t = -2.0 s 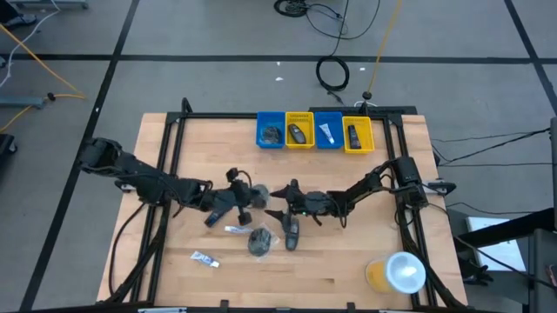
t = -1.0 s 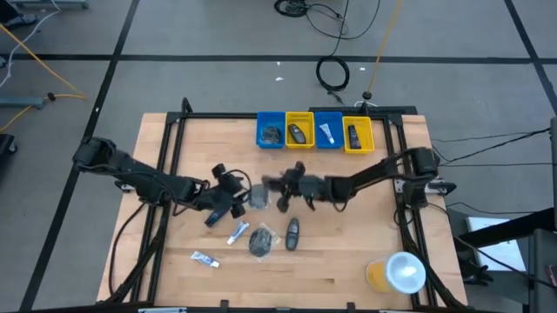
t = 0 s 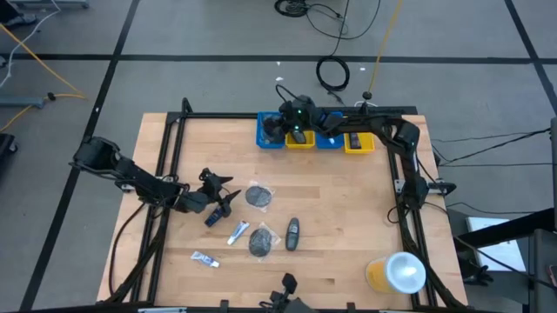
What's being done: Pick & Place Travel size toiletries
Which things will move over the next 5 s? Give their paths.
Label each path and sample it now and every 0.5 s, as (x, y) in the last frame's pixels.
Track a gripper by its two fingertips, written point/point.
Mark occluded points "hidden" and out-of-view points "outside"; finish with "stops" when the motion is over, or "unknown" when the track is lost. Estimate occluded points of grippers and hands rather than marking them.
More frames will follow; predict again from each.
robot's right gripper: (269, 123)/(270, 122) (268, 127)/(269, 125) (267, 128)/(270, 124) (265, 125)/(270, 117) (264, 130)/(266, 125) (265, 124)/(268, 118) (265, 117)/(273, 106) (281, 121)/(284, 118) (284, 118)/(284, 118) (277, 127)/(277, 127) (263, 153)/(263, 153)

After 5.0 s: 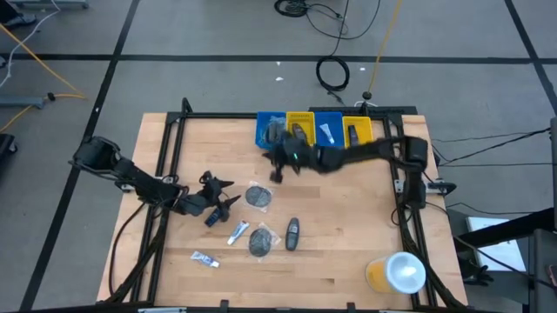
white toothpaste tube: (238, 232) (238, 232) (237, 231) (237, 230) (236, 229) (256, 215) (274, 202) (278, 194) (278, 196) (278, 197) hidden
robot's left gripper: (235, 183)/(241, 196) (243, 206)/(245, 222) (230, 227)/(232, 242) (231, 232)/(234, 242) (229, 227)/(230, 230) (257, 215)/(258, 218) (272, 199)/(272, 201) (276, 192)/(277, 195) (275, 192)/(276, 195) (266, 187)/(269, 197) (250, 179)/(258, 190)
robot's right gripper: (263, 153)/(263, 153) (292, 181)/(292, 181) (305, 179)/(305, 179) (305, 181)/(305, 181) (294, 193)/(295, 193) (287, 214)/(288, 201) (288, 209)/(289, 195) (280, 200)/(283, 188) (280, 196)/(281, 193) (288, 192)/(289, 191) (315, 151)/(316, 151)

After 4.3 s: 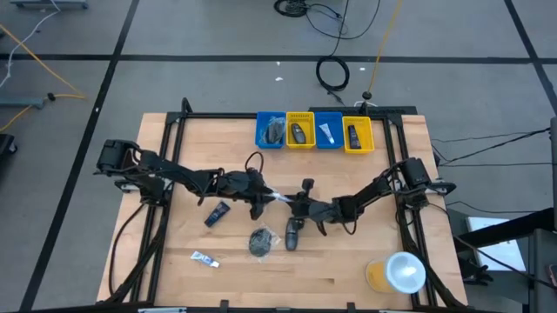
white toothpaste tube: (278, 197) hidden hidden hidden hidden (324, 134) stops
dark blue tube: (218, 214) (218, 214) (218, 214) (218, 214) (218, 214) (218, 214) (218, 214) (218, 214) hidden (224, 210) (242, 204)
robot's left gripper: (274, 192)/(275, 198) (256, 181)/(263, 193) (247, 176)/(254, 186) (247, 177)/(253, 186) (247, 177)/(253, 186) (247, 179)/(253, 189) (247, 181)/(254, 190) (248, 190)/(252, 201) (212, 201)/(217, 212) (212, 216)/(217, 225) (226, 213)/(228, 218)
robot's right gripper: (282, 197)/(283, 195) (307, 168)/(308, 167) (322, 135)/(323, 134) (323, 133)/(324, 133) (321, 134)/(325, 132) (312, 130)/(316, 128) (291, 184)/(292, 179) (283, 211)/(284, 206) (280, 216)/(282, 202) stops

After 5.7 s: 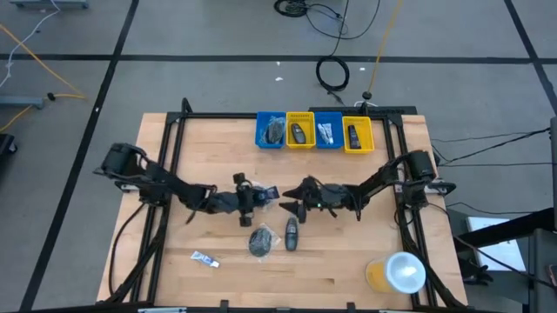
dark blue tube: (265, 196) (274, 198) (275, 197) hidden hidden hidden hidden hidden (364, 135) stops
robot's left gripper: (263, 192)/(264, 199) (272, 195)/(273, 202) (273, 193)/(273, 203) (254, 184)/(260, 202) stops
robot's right gripper: (279, 203)/(282, 194) (278, 198)/(280, 193) (281, 196)/(281, 196) (301, 175)/(302, 175) (351, 137)/(351, 137) (365, 130)/(365, 130) (360, 133)/(361, 132) (360, 131)/(365, 130) (324, 149)/(328, 146) (299, 197)/(300, 192) (287, 235)/(289, 218)

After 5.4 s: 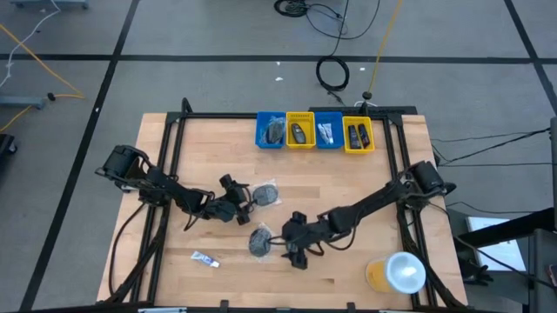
small gray bottle: (292, 234) (297, 231) (302, 229) (299, 209) (290, 177) (299, 130) (299, 120) (300, 123) (301, 126) (303, 129) (305, 131)
robot's right gripper: (281, 256)/(282, 237) (297, 243)/(300, 224) (301, 236)/(309, 219) (304, 234)/(310, 224) (286, 182)/(294, 173) (297, 131)/(305, 126) (294, 123)/(303, 118) (297, 126)/(306, 121) (298, 127)/(307, 122) (297, 127)/(308, 121) (296, 124)/(306, 117)

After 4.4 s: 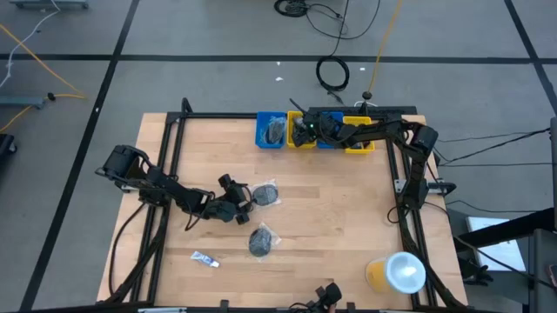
bagged round gray pad: (265, 195) (265, 195) (265, 195) (265, 195) (265, 195) (266, 194) (267, 194) (270, 196) (273, 194) (275, 196) (279, 197)
robot's left gripper: (249, 185)/(256, 198) (249, 185)/(256, 198) (249, 185)/(256, 198) (248, 185)/(254, 198) (250, 187)/(256, 201) (257, 182)/(263, 194) (258, 190)/(260, 194) (265, 190)/(265, 191) (266, 191)/(266, 191) (266, 193)/(267, 194) (272, 189)/(274, 203)
robot's right gripper: (297, 127)/(307, 121) (295, 122)/(306, 115) (304, 125)/(304, 125) (288, 143)/(289, 143) (288, 191)/(288, 191) (288, 196)/(292, 189) (287, 196)/(292, 187) (287, 198)/(292, 190) (283, 196)/(286, 189) (274, 199)/(275, 197) (280, 202)/(280, 201)

